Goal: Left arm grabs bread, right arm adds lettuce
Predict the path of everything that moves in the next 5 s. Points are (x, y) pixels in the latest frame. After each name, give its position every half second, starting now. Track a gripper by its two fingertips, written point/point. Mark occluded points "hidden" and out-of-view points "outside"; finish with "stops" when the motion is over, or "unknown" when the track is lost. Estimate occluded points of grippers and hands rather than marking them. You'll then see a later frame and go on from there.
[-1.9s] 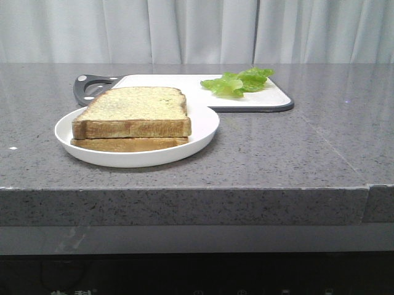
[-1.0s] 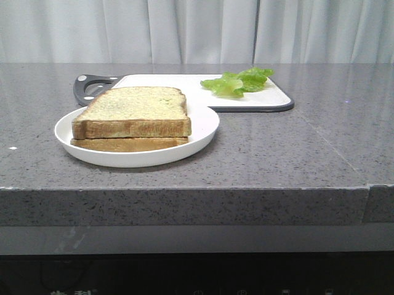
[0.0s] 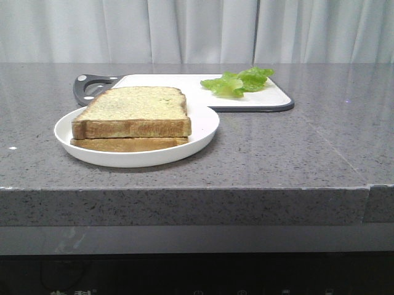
slice of bread: (134, 112) (134, 112) (134, 112) (134, 112) (134, 112) (132, 109) (117, 86) (84, 38) (37, 37) (26, 32) (18, 32)
robot's left gripper: outside outside outside (47, 73)/(80, 61) (95, 110)/(126, 97) (101, 117)/(126, 107) (112, 105)/(116, 104) outside outside outside outside
robot's right gripper: outside outside outside outside outside outside outside outside (363, 8)/(390, 20) (270, 34)/(293, 52) (254, 61)/(274, 77)

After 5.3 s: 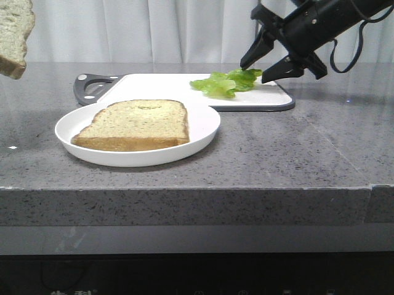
slice of bread: (11, 34) (9, 36) (7, 38) (7, 38) (7, 38) (7, 38) (7, 38) (27, 37) (102, 43) (134, 96) (132, 94)
green lettuce leaf: (226, 83) (220, 81) (219, 54) (191, 48) (146, 66) (101, 85) (121, 109) (121, 109) (120, 111) (117, 119) (117, 117)
robot's left gripper: outside outside outside outside outside outside outside outside (85, 14)/(88, 11) (111, 86)/(113, 84) (90, 74)/(110, 60)
robot's right gripper: (243, 65)/(260, 80) (247, 73)/(250, 75) (239, 45)/(240, 45) outside outside (122, 41)/(123, 42) (149, 65)/(164, 79) (274, 2)/(296, 14) outside outside outside

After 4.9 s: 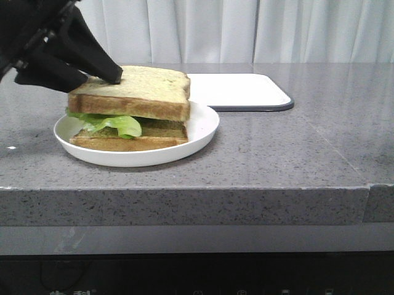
robot's left gripper: (99, 88)/(118, 73) outside outside stops

